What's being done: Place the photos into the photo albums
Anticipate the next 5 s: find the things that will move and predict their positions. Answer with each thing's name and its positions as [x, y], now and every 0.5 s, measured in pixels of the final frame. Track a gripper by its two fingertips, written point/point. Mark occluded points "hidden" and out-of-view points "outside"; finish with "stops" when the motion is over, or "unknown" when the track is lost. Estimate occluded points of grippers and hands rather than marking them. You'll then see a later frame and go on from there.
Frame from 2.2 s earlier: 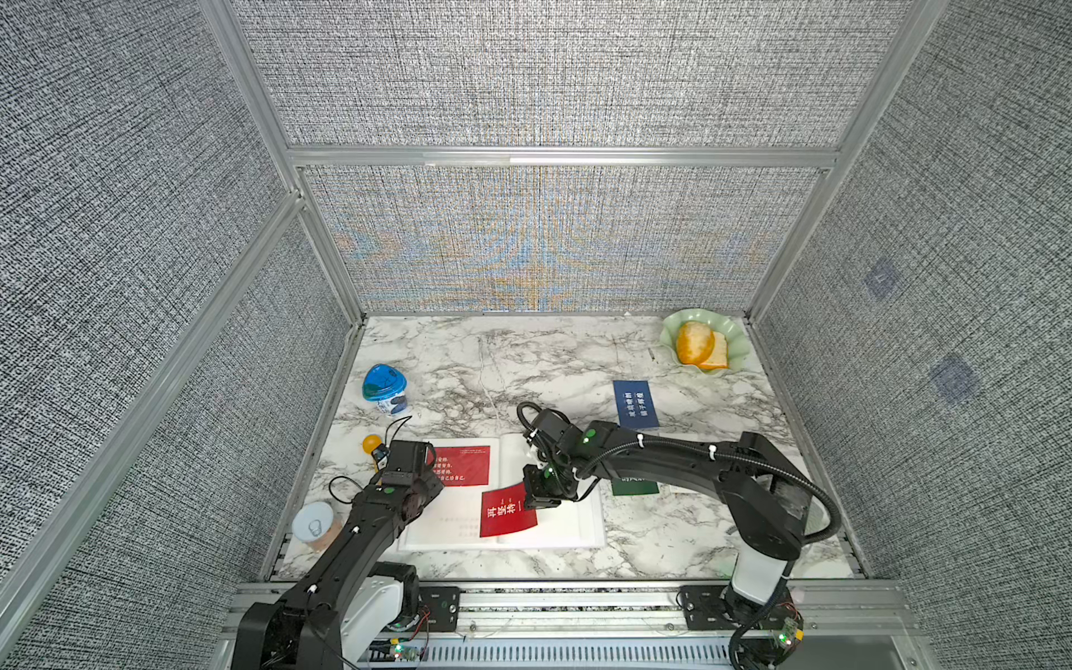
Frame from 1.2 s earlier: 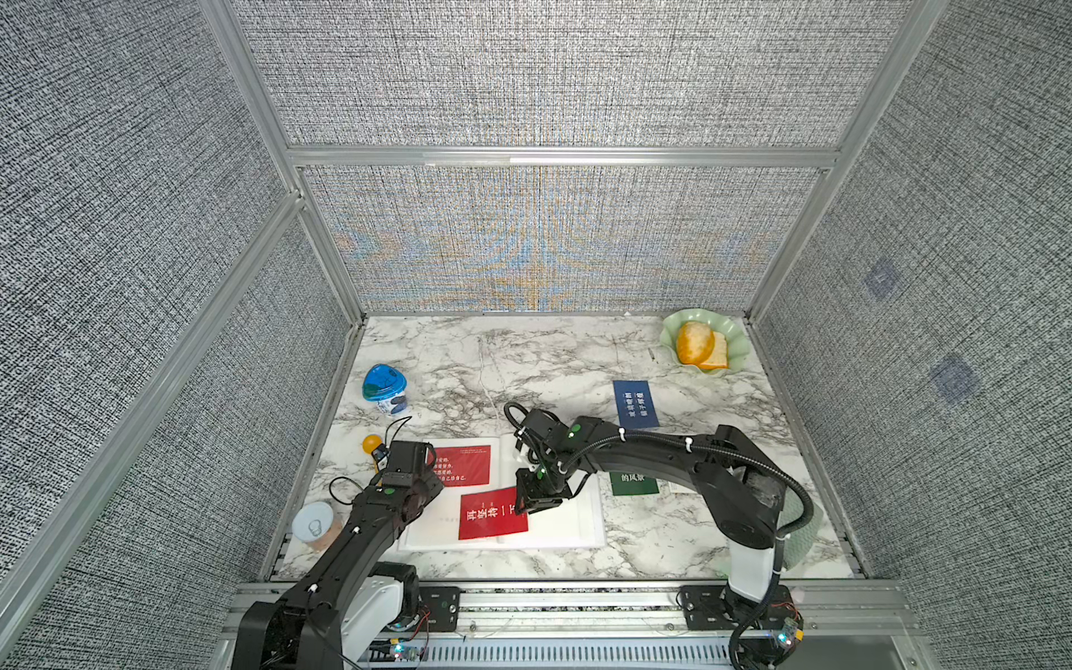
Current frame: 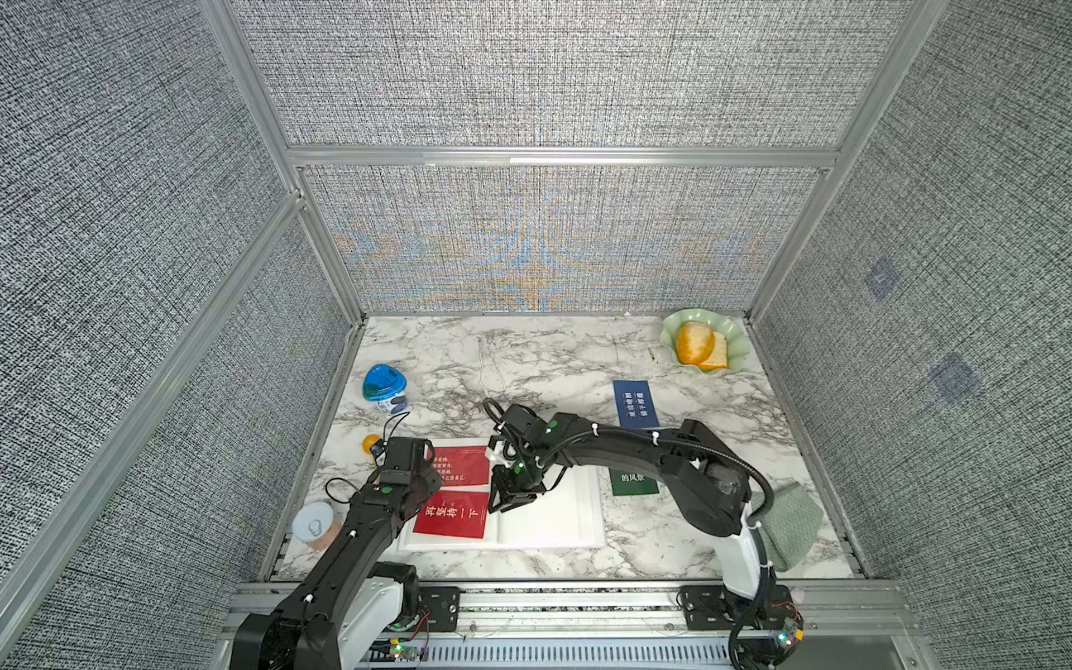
robot's left gripper: [421, 485]/[429, 477] [449, 459]/[458, 452] [523, 454]/[533, 452] [536, 464]/[545, 464] [524, 468]/[533, 468] [524, 467]/[533, 466] [517, 445]/[526, 444] [464, 431]/[474, 428] [423, 420]/[434, 416] [416, 412]/[427, 409] [421, 408]/[432, 405]
robot's right gripper: [490, 510]/[501, 509] [534, 479]/[545, 479] [565, 461]/[576, 462] [567, 463]/[578, 464] [551, 465]/[562, 467] [545, 473]/[555, 475] [534, 467]/[543, 469] [497, 455]/[507, 456] [454, 461]/[464, 462] [440, 466]/[452, 466] [435, 465]/[451, 465]

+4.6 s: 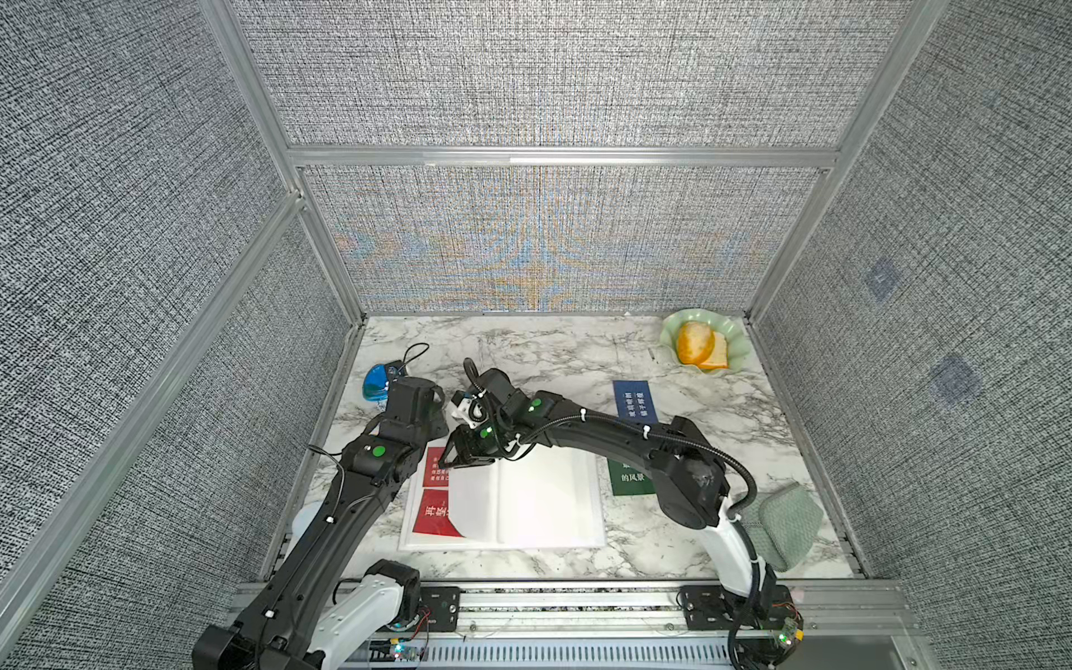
green photo card with white text: [632, 466] [632, 466] [632, 466] [632, 466] [631, 466] [631, 466] [630, 466] [629, 464] [621, 460] [613, 458] [614, 447]
robot's left gripper: [417, 411]/[428, 408] [424, 408]/[435, 405] [464, 413]/[474, 411] [537, 427]/[547, 427] [598, 450]/[605, 451] [604, 462]/[609, 463] [607, 462]/[612, 463] [606, 462]/[611, 463] [599, 462]/[603, 462] [596, 463]/[598, 463] [589, 454]/[591, 454]
robot's right gripper: [439, 465]/[452, 465] [437, 466]/[454, 465] [506, 453]/[522, 455] [600, 442]/[617, 447] [640, 455]/[658, 461] [643, 463]/[661, 469] [631, 461]/[649, 465] [630, 454]/[648, 459] [626, 448]/[639, 452] [613, 451]/[618, 453] [616, 447]/[616, 447]

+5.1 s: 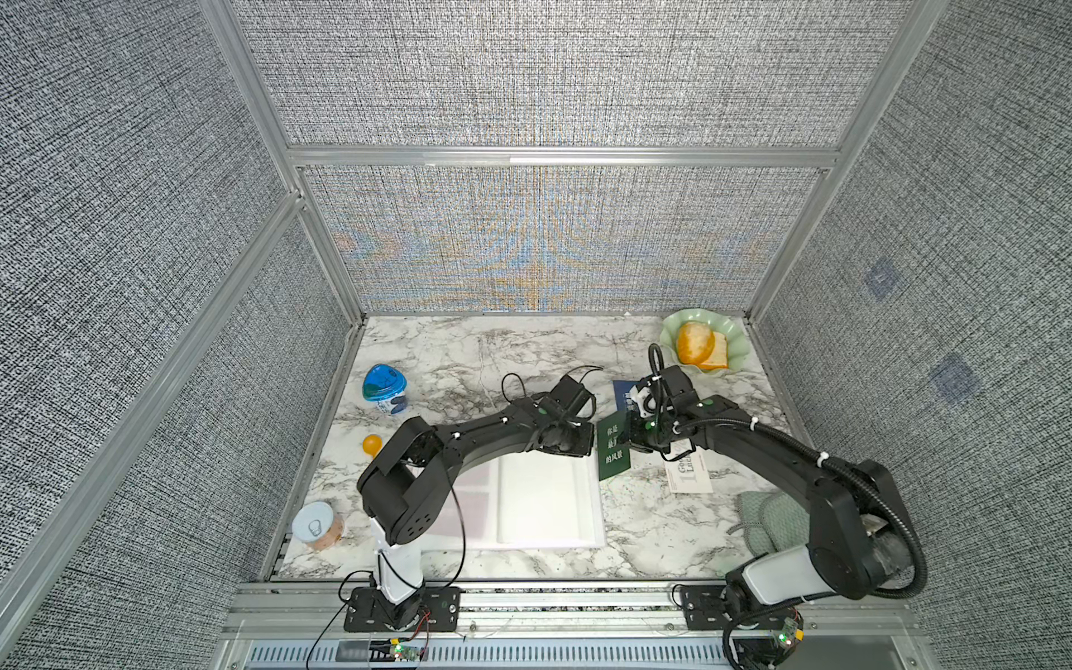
green photo card with white text: [615, 444] [604, 441] [587, 445] [577, 448] [573, 448] [560, 441] [529, 423] [514, 418] [505, 416] stops
robot's left gripper: [587, 446]/[589, 447] [536, 421]/[556, 421] [542, 430]/[557, 429] [559, 429]/[565, 429] [564, 427]/[565, 427] [551, 420]/[551, 420] [510, 408]/[510, 408] [494, 409]/[494, 409] [485, 409]/[485, 409] stops
robot's right gripper: [618, 441]/[618, 441] [612, 437]/[612, 437] [589, 442]/[589, 442] [583, 444]/[583, 444] [580, 446]/[580, 446] [585, 434]/[590, 438] [580, 432]/[587, 438] [545, 426]/[553, 433] [524, 424]/[531, 432] [522, 421]/[527, 427] [516, 413]/[516, 414]

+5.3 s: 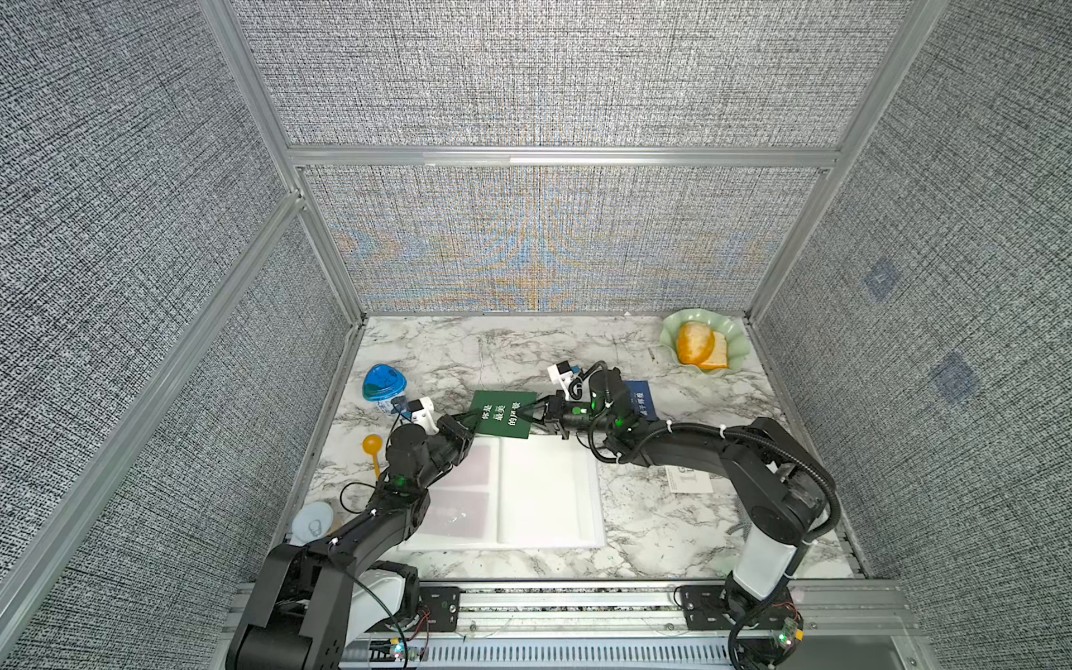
green photo card with white text: [501, 414] [516, 425] [523, 441] [520, 450] [517, 450] [516, 452] [517, 457] stops
robot's left gripper: [481, 415]/[482, 412] [461, 427]/[465, 421] [462, 452]/[464, 450] [447, 465]/[449, 463] [439, 472]/[441, 470] [438, 472]/[440, 471] stops
robot's right gripper: [516, 412]/[516, 412] [535, 415]/[535, 415] [533, 438]/[533, 438] [525, 444]/[525, 444] [524, 444]/[524, 444] [521, 444]/[522, 444] [530, 452]/[530, 452] stops

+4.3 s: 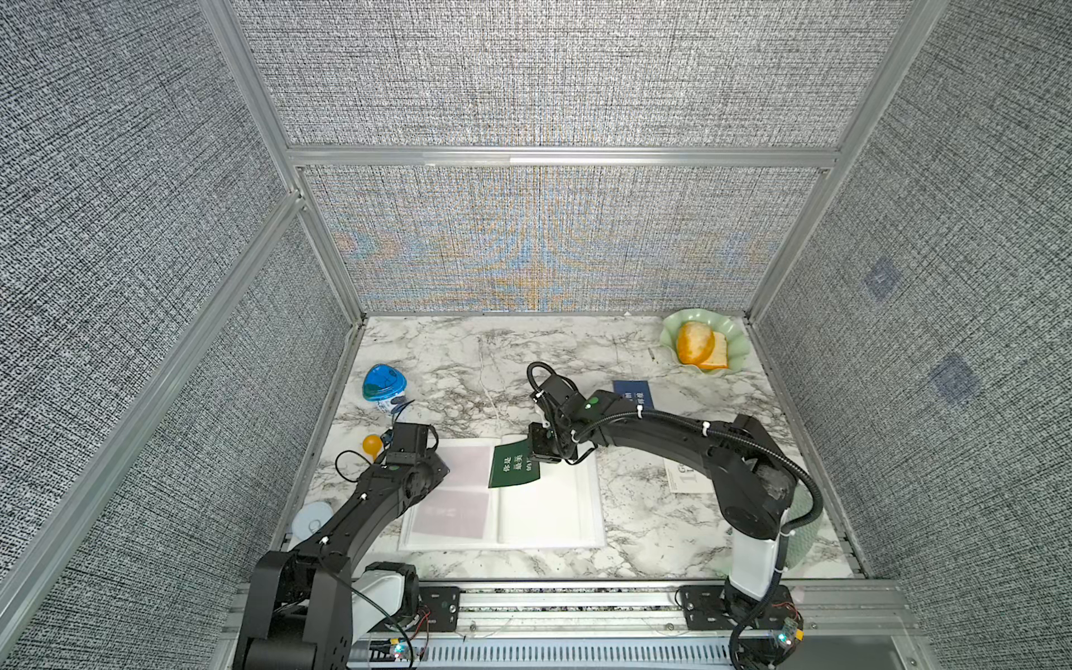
green photo card with white text: [514, 462] [515, 461] [516, 461] [498, 461] [491, 462] [492, 461] [472, 464] [457, 463] stops
robot's left gripper: [432, 474]/[434, 473] [430, 472]/[432, 470] [430, 471]/[432, 470] [428, 473]/[430, 471] [419, 474]/[421, 472] [409, 474]/[411, 473] [407, 479]/[409, 478] [408, 479]/[411, 477] [410, 464]/[413, 462] [452, 431]/[461, 425] [533, 399]/[551, 395]
robot's right gripper: [530, 458]/[531, 458] [533, 454]/[533, 454] [533, 455]/[533, 455] [514, 458]/[515, 458] [510, 457]/[519, 457] [511, 458]/[521, 458] [491, 460]/[500, 460] [471, 460]/[481, 461] [507, 449]/[518, 450] [578, 420]/[596, 424] [627, 407]/[646, 414]

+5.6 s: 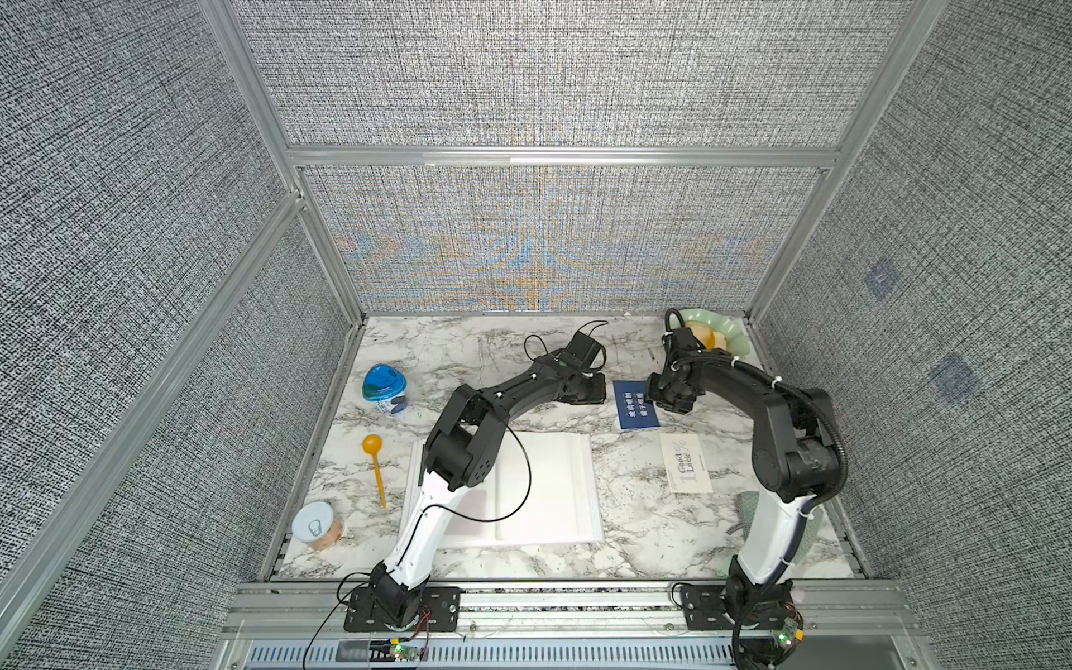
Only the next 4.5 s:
blue photo card with white text: [635, 404] [631, 404] [628, 405] [625, 405] [620, 405] stops
robot's right gripper: [645, 401]/[665, 407] [644, 398]/[663, 404] [623, 398]/[642, 402] [629, 407]/[649, 412] [621, 406]/[638, 411] [618, 404]/[633, 409] [619, 395]/[633, 401] [620, 398]/[633, 403] [623, 412]/[638, 416] [617, 408]/[631, 413]

